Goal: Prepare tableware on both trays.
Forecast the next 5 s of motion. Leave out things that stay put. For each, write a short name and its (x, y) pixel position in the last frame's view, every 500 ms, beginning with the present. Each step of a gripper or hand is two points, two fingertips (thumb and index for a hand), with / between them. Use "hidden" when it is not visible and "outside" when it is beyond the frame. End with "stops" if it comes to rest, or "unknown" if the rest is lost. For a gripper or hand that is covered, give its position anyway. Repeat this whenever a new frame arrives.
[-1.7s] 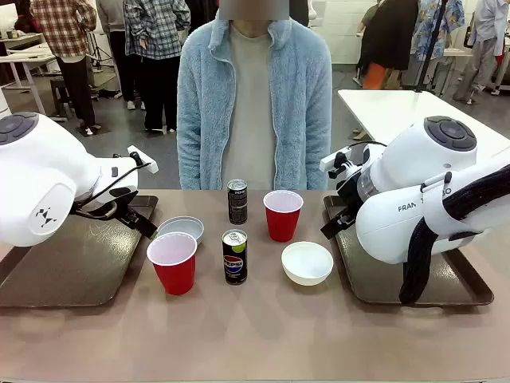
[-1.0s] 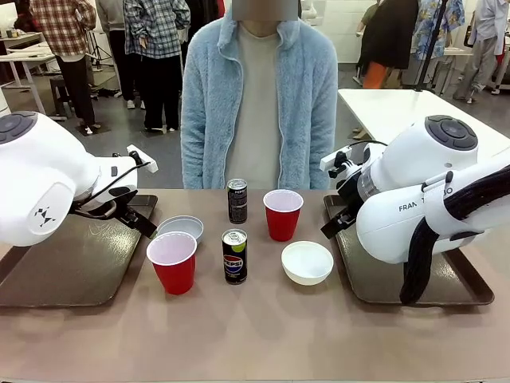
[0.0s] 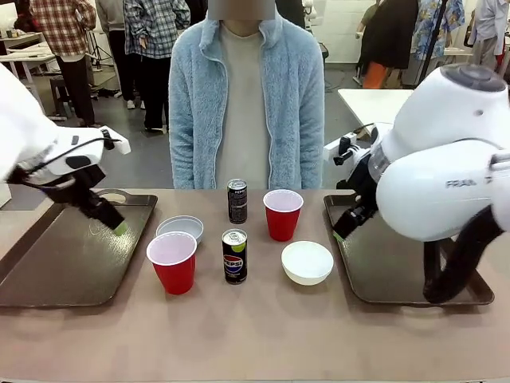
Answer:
red plastic cup: (173, 263) (173, 263) (173, 263) (173, 263) (173, 263) (173, 263) (173, 263) (175, 255) (178, 243) (212, 129) (201, 113)
hand on the left: outside outside outside outside (191, 190)/(186, 196) (194, 171)/(192, 181) (196, 193)/(162, 217) (197, 216)/(143, 246) (200, 218)/(150, 245) (214, 102)/(210, 152) (204, 85)/(200, 125)
robot's left gripper: (124, 231)/(97, 213) (87, 268)/(62, 251) (93, 267)/(69, 254) (61, 223)/(57, 238) outside outside stops
robot's right gripper: (365, 214)/(338, 235) (403, 254)/(367, 275) (402, 254)/(366, 272) (422, 232)/(401, 218) (487, 257)/(478, 230) outside outside/(505, 245) outside/(504, 245) (460, 259)/(424, 241) (377, 277)/(332, 274) (360, 268)/(318, 266)

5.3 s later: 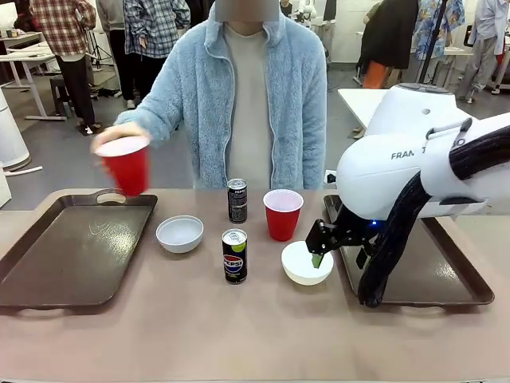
red plastic cup: (125, 165) (60, 196) (61, 208) stops
red plastic cup: (283, 215) (283, 215) (283, 215) (283, 215) (283, 215) (283, 215) (283, 215) (282, 215) (296, 213) (367, 206) (399, 209)
white bowl: (307, 263) (307, 263) (307, 263) (307, 263) (309, 261) (306, 257) (314, 240) (361, 223) (402, 217) (413, 255) (433, 273)
hand on the left: (149, 137)/(94, 152) (78, 180)/(33, 180) (65, 177)/(44, 168) outside outside outside outside outside outside outside outside
hand on the right: outside outside outside outside outside outside (301, 184)/(306, 188) (287, 193)/(301, 204) (287, 201)/(311, 215) (348, 200)/(383, 208) (372, 205)/(405, 203)
robot's right gripper: (357, 266)/(316, 264) (340, 252)/(301, 252) (342, 245)/(305, 244) (332, 258)/(324, 257) (332, 257)/(325, 257) (329, 256)/(327, 256) (344, 235)/(342, 235) (398, 217)/(396, 217) (426, 217)/(425, 217) (429, 243)/(427, 243) (477, 272)/(474, 272)

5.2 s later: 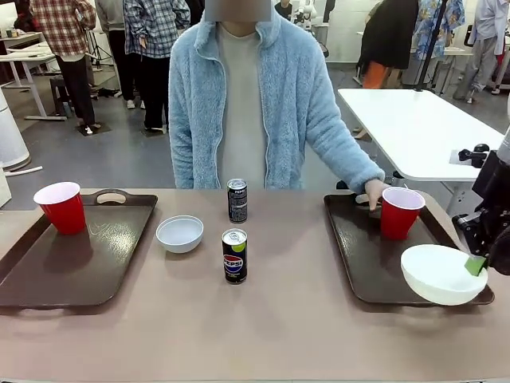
white bowl: (444, 274) (412, 252) (390, 246) (383, 248) stops
black Pepsi can: (237, 201) (237, 201) (237, 201) (237, 201) (237, 201) (237, 201) (237, 201) (237, 201) (237, 201) (237, 201) (215, 184)
hand on the left: outside outside outside outside outside outside outside (217, 171)/(211, 187) (238, 190)/(241, 207) (245, 195)/(241, 207) (226, 182)/(216, 192)
robot's left gripper: outside outside outside outside outside outside outside outside (14, 191)/outside (63, 221)/(25, 213) (111, 239)/(76, 230)
robot's right gripper: (476, 272)/(474, 272) (441, 254)/(439, 254) (413, 248)/(411, 248) (411, 254)/(397, 251) (430, 250)/(394, 247) (443, 235)/(396, 235) (442, 241)/(396, 240) (446, 244)/(401, 238) (500, 233)/(468, 199) outside outside

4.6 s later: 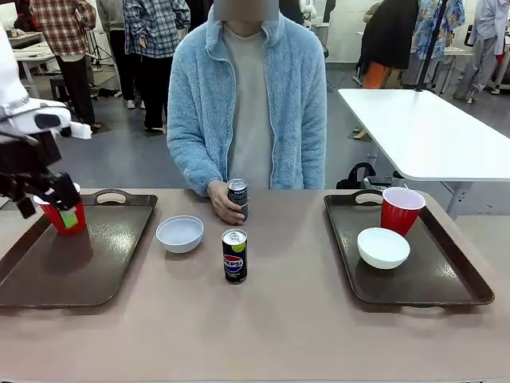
black Pepsi can: (237, 201) (210, 180) (116, 194) (103, 215) stops
black and lime Pepsi can: (235, 256) (235, 256) (235, 256) (235, 256) (235, 256) (235, 256) (235, 256) (235, 256) (236, 252) (238, 231) (241, 210)
hand on the left: (246, 196)/(241, 207) (222, 179)/(210, 188) (132, 195)/(101, 199) (119, 219)/(90, 219) (130, 177)/(122, 179) outside outside outside outside outside outside
hand on the right: outside outside outside outside outside outside outside outside (285, 189)/(290, 196) (266, 190)/(273, 202) (247, 191)/(255, 208)
robot's left gripper: (74, 228)/(37, 219) (119, 239)/(86, 230) (92, 264)/(62, 248) (44, 279)/(16, 262) (45, 278)/(17, 261) (66, 273)/(38, 254) (101, 261)/(68, 240) (102, 261)/(70, 239) (150, 251)/(122, 232) (166, 257)/(139, 238) (118, 286)/(97, 257)

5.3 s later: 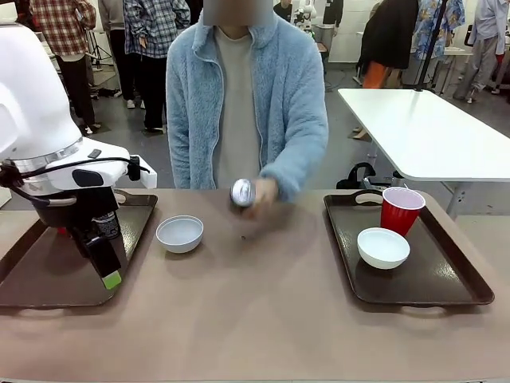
light gray bowl: (180, 234) (180, 234) (180, 234) (180, 234) (180, 234) (180, 234) (180, 234) (182, 231) (171, 220) (130, 221) (86, 235)
black and lime Pepsi can: (242, 197) (254, 98) (318, 160) (359, 207) stops
hand on the right: (236, 191)/(244, 212) (245, 104)/(249, 109) (311, 156)/(322, 165) (346, 208)/(372, 203) outside outside outside outside outside outside outside
robot's left gripper: (114, 285)/(93, 256) (126, 271)/(100, 246) (166, 235)/(133, 222) (174, 227)/(140, 218) (176, 220)/(142, 213) (182, 222)/(151, 218) (173, 233)/(164, 231) (170, 230)/(166, 230) (157, 218)/(156, 218) (107, 218)/(106, 217) (58, 236)/(56, 236)

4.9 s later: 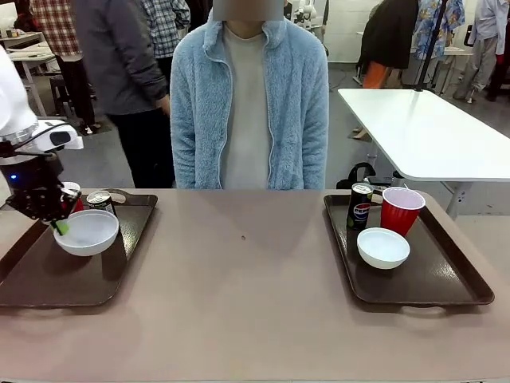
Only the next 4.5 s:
light gray bowl: (86, 232) (86, 244) (85, 256) (85, 261) stops
robot's left gripper: (64, 233)/(62, 233) (61, 259)/(60, 259) (81, 250)/(46, 252) (83, 232)/(50, 233) (85, 207)/(43, 206) (86, 207)/(45, 205) (84, 165)/(62, 180) outside outside outside

